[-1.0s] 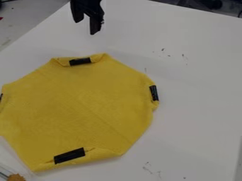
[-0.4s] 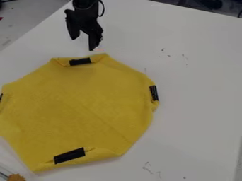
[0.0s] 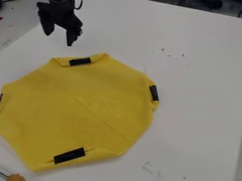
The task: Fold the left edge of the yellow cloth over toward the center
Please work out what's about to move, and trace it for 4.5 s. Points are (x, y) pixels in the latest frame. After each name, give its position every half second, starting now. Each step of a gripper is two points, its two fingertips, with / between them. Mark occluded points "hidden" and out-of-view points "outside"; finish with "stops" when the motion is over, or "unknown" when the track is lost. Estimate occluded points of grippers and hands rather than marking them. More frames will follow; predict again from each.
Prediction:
yellow cloth with black tape: (75, 108) (75, 108) (75, 108) (74, 108) (72, 108) (69, 107) (72, 107) (82, 107) (86, 107) (88, 107)
black robot gripper: (48, 35)/(70, 46) (18, 62)/(41, 68) (0, 83)/(17, 86) (0, 93)/(4, 94) (0, 94)/(2, 94) (0, 85)/(0, 86) (14, 66)/(19, 67) (58, 75)/(61, 75) (79, 78)/(86, 78) (93, 80)/(102, 80)

